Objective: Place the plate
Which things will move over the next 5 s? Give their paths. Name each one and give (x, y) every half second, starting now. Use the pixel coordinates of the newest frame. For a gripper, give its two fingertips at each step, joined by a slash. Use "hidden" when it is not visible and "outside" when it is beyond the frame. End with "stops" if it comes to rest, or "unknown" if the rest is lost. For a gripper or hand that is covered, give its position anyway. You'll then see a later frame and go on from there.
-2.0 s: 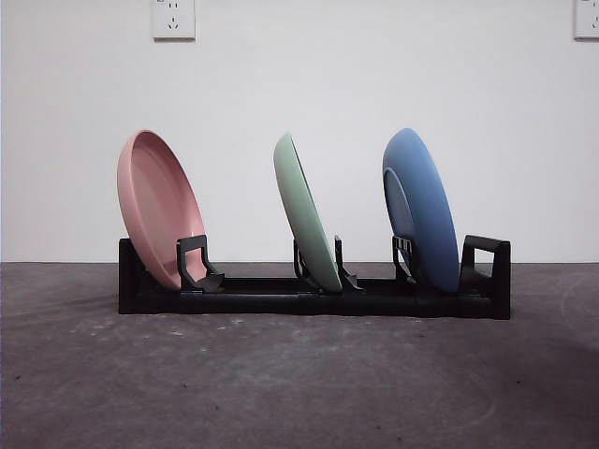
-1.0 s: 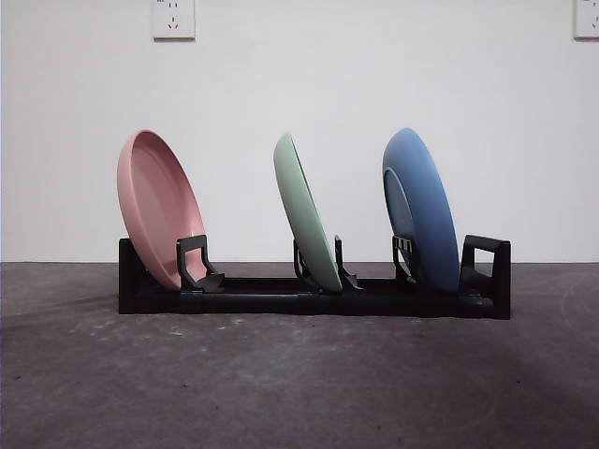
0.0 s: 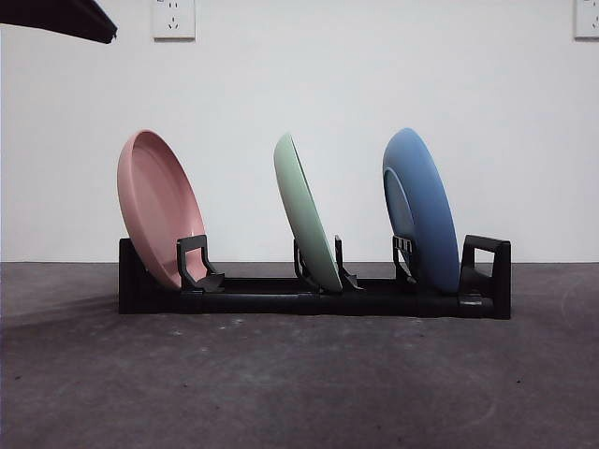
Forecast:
blue plate: (421, 210) (421, 210) (421, 210) (421, 210) (421, 210) (421, 210) (421, 210) (420, 206) (427, 163) (444, 80) (455, 33)
left gripper: (109, 41)/(116, 34) (108, 44)/(120, 24) (88, 77)/(140, 0) (77, 26)/(139, 0) (54, 4)/(122, 0) outside outside outside outside outside outside
right gripper: outside outside (556, 23)/(561, 31) (494, 1)/(520, 35) (391, 11)/(439, 94) (371, 100)/(418, 152) (385, 135)/(404, 147) (389, 136)/(398, 136) (393, 125)/(402, 125) outside outside

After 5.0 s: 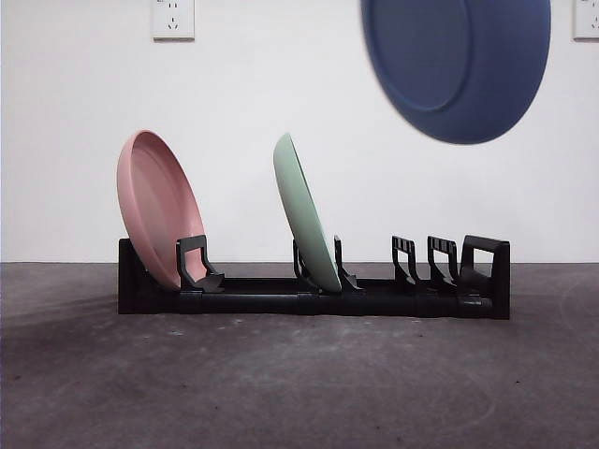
blue plate: (456, 32) (438, 145) (373, 304) (352, 351) (345, 369) stops
left gripper: outside outside outside outside outside (13, 25)/(96, 0) (34, 73)/(121, 7) (67, 88)/(156, 60) (107, 94)/(178, 133) (116, 112)/(173, 158) (120, 129)/(160, 164)
right gripper: outside (361, 75)/(377, 61) (282, 310)/(294, 291) (209, 340)/(278, 308) (270, 204)/(402, 167) (490, 25)/(590, 0) outside outside outside outside outside

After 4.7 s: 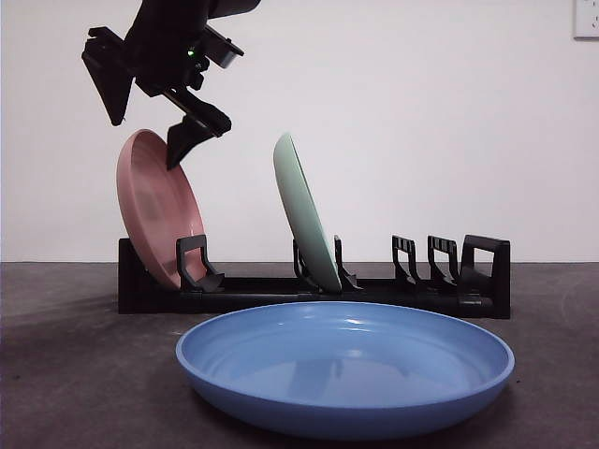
pink plate: (162, 210) (161, 210) (159, 210) (154, 197) (155, 141) (147, 78) (190, 6) (206, 17) (246, 170) (313, 290) (341, 334)
left gripper: (117, 124)/(169, 169) (122, 133)/(151, 160) (126, 137)/(137, 152) (125, 118)/(136, 137) (123, 59)/(136, 83) (102, 12)/(120, 27) outside outside (170, 210)/(194, 208) (204, 261)/(224, 259) (219, 297)/(253, 291)

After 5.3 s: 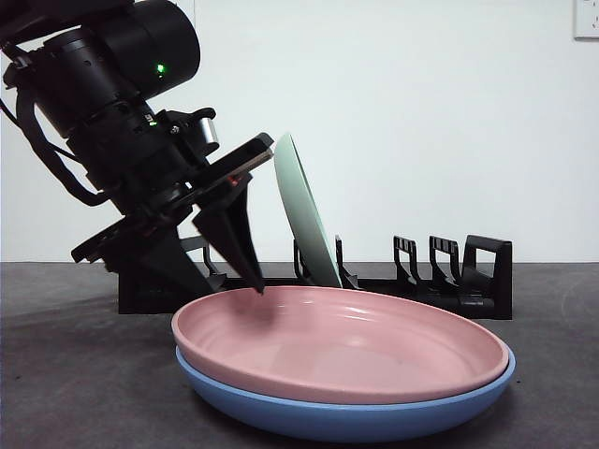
green plate: (305, 212) (305, 212) (305, 212) (305, 212) (305, 212) (305, 212) (305, 212) (305, 212) (305, 213) (306, 213) (309, 166)
left gripper: (215, 303)/(262, 293) (189, 267)/(286, 199) (113, 159)/(214, 75) (36, 75)/(140, 0) outside outside outside outside outside outside outside
right gripper: outside outside outside outside outside (408, 0)/(459, 47) (321, 14)/(375, 97) (273, 81)/(329, 140) (265, 123)/(309, 160) (272, 145)/(291, 145) (278, 95)/(295, 93)

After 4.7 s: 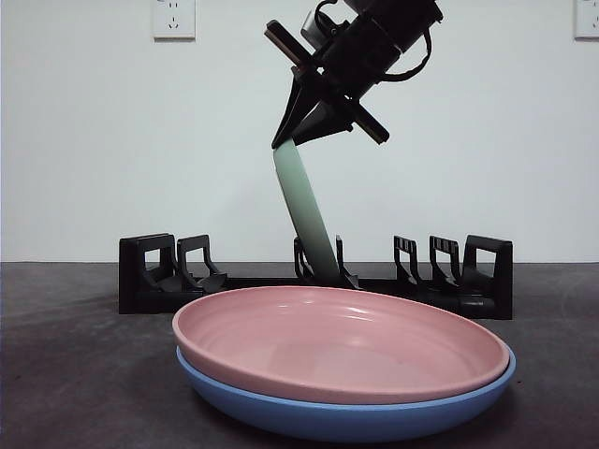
green plate: (305, 211) (312, 137) (355, 63) (401, 14) (436, 65) (411, 177) (373, 256) (350, 310) (343, 335) stops
right gripper: (272, 148)/(290, 146) (281, 62)/(298, 60) outside outside (380, 12)/(393, 0) (334, 138)/(348, 124) (288, 248)/(303, 232) (244, 319)/(289, 283) (222, 235)/(341, 209) outside outside

